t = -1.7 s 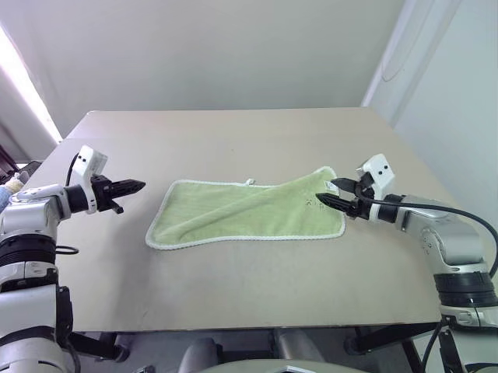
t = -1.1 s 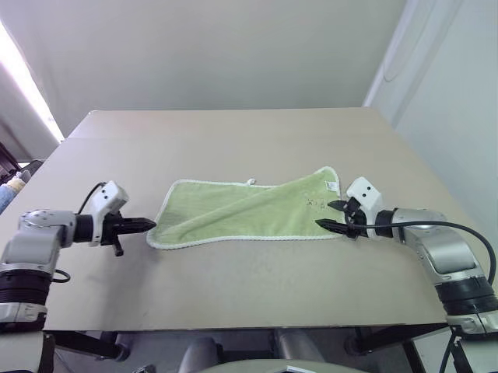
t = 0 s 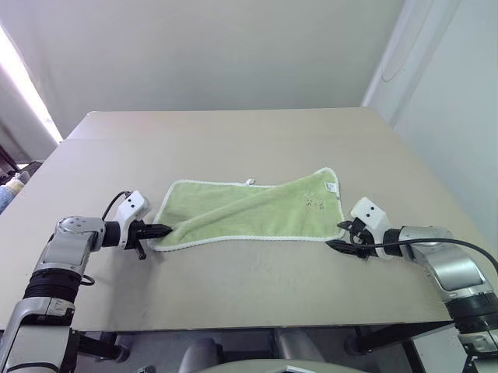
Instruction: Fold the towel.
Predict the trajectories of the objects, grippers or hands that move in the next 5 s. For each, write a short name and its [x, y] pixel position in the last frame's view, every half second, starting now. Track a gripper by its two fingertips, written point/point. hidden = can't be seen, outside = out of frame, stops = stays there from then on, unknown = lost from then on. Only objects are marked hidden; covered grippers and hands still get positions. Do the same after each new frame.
light green towel: [251, 211] [251, 211] [251, 211] [251, 211] [250, 211] [250, 211] [252, 211] [254, 171] [258, 124] [253, 152] [250, 198]
left gripper: [173, 228]/[171, 231] [167, 231]/[169, 240] [160, 234]/[167, 253] [160, 234]/[166, 248] [160, 238]/[163, 245] [160, 241]/[161, 243] [163, 239]/[164, 242] [156, 155]/[156, 158] [153, 95]/[153, 98] [152, 138]/[152, 140] [139, 197]/[139, 200]
right gripper: [337, 225]/[325, 242] [338, 224]/[326, 242] [338, 223]/[327, 242] [338, 221]/[328, 240] [338, 219]/[328, 237] [340, 214]/[329, 232] [332, 221]/[330, 226] [354, 136]/[352, 139] [365, 82]/[363, 85] [358, 148]/[356, 150] [362, 211]/[359, 214]

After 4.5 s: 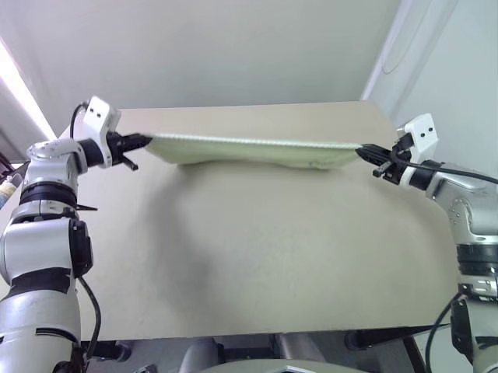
light green towel: [253, 152] [250, 198] [249, 216] [252, 223] [254, 220] [254, 218] [254, 218] [254, 218] [254, 218] [254, 218] [265, 216]
left gripper: [152, 138]/[152, 140] [139, 197]/[139, 200] [141, 203]/[141, 206] [157, 200]/[157, 202] [166, 194]/[166, 197] [168, 190]/[169, 193] [174, 185]/[178, 190] [180, 180]/[187, 186] [194, 187]/[201, 195] [199, 190]/[206, 198] [196, 190]/[204, 198]
right gripper: [358, 148]/[356, 150] [362, 211]/[359, 214] [363, 226]/[360, 230] [353, 220]/[350, 224] [342, 210]/[339, 213] [337, 210]/[335, 214] [333, 211]/[334, 218] [328, 212]/[333, 223] [321, 230]/[327, 247] [327, 222]/[335, 245] [346, 213]/[354, 234]

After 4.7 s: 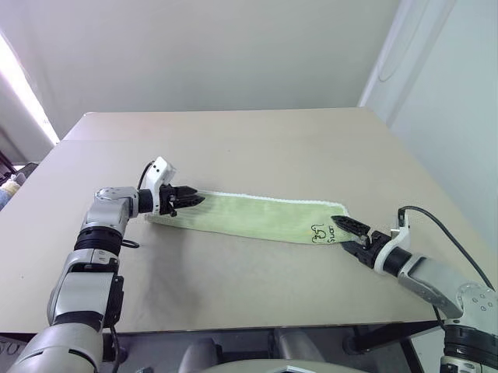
light green towel: [254, 218] [272, 214] [291, 211] [293, 211] [282, 213] [271, 215] [266, 215] stops
left gripper: [198, 190]/[205, 198] [196, 190]/[203, 198] [194, 190]/[202, 198] [192, 189]/[200, 197] [193, 190]/[200, 197] [193, 190]/[201, 198] [192, 192]/[199, 199] [189, 197]/[194, 202] [186, 203]/[189, 205] [196, 209]/[198, 210] [203, 210]/[205, 211]
right gripper: [331, 217]/[341, 243] [356, 211]/[363, 228] [381, 205]/[385, 213] [372, 199]/[371, 204] [337, 198]/[328, 204] [301, 198]/[284, 205] [296, 186]/[277, 193] [299, 187]/[279, 195] [303, 189]/[282, 197] stops

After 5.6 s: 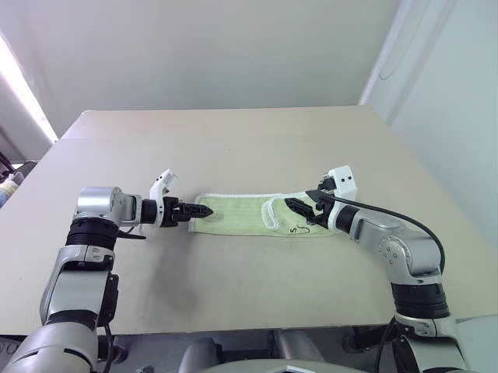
light green towel: [262, 215] [249, 214] [232, 212] [225, 211] [231, 213] [242, 213] [248, 216] [251, 217] [238, 214] [225, 211] [221, 213]
left gripper: [212, 211]/[213, 212] [196, 207]/[198, 210] [175, 203]/[176, 204] [174, 198]/[175, 200] [208, 197]/[209, 199] [251, 207]/[253, 210] [269, 216]/[270, 218] [286, 217]/[288, 219] [241, 211]/[242, 213] [195, 205]/[197, 207] [179, 202]/[181, 204]
right gripper: [305, 192]/[284, 200] [306, 193]/[285, 203] [306, 196]/[286, 207] [299, 202]/[281, 217] [286, 211]/[272, 233] [292, 214]/[276, 235] [298, 216]/[280, 235] [300, 216]/[282, 235] [297, 219]/[280, 238] [295, 221]/[279, 241] [295, 222]/[278, 242]

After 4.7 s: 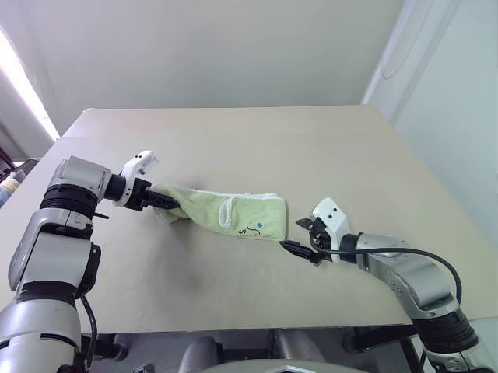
light green towel: [222, 213] [220, 214] [224, 214] [224, 214] [225, 214] [224, 213] [220, 211] [226, 211] [229, 209] [244, 211] [249, 214]
left gripper: [178, 204]/[180, 206] [179, 200]/[182, 203] [149, 200]/[158, 219] [151, 202]/[160, 227] [164, 203]/[174, 227] [164, 201]/[170, 219] [160, 194]/[162, 200] [182, 192]/[181, 196] [193, 168]/[192, 173] [240, 184]/[240, 186] [262, 206]/[263, 209]
right gripper: [295, 221]/[279, 242] [294, 223]/[278, 242] [292, 221]/[276, 242] [291, 223]/[276, 244] [291, 221]/[276, 242] [292, 221]/[277, 241] [294, 219]/[278, 240] [287, 210]/[270, 231] [271, 198]/[255, 219] [275, 200]/[258, 220] [282, 204]/[265, 223]

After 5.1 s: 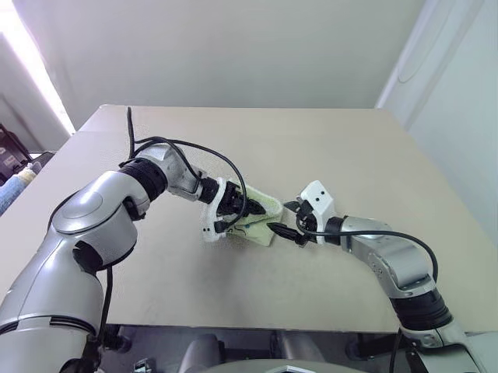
light green towel: [249, 214] [248, 214] [248, 214] [243, 213] [236, 213] [234, 213] [233, 213] [232, 213] [232, 213] [234, 213] [237, 214]
left gripper: [265, 210]/[265, 213] [278, 185]/[263, 196] [261, 206]/[250, 221] [237, 198]/[231, 216] [205, 180]/[206, 203] [178, 173]/[185, 198] [177, 180]/[186, 204] [178, 184]/[186, 208] [181, 188]/[188, 212] [187, 189]/[193, 214] [193, 190]/[198, 216]
right gripper: [283, 204]/[266, 224] [286, 206]/[269, 226] [289, 210]/[273, 230] [278, 198]/[262, 219] [264, 182]/[248, 204] [234, 172]/[219, 195] [217, 186]/[209, 202] [208, 197]/[203, 210] [211, 204]/[208, 213] [232, 199]/[229, 206] [254, 194]/[250, 198]

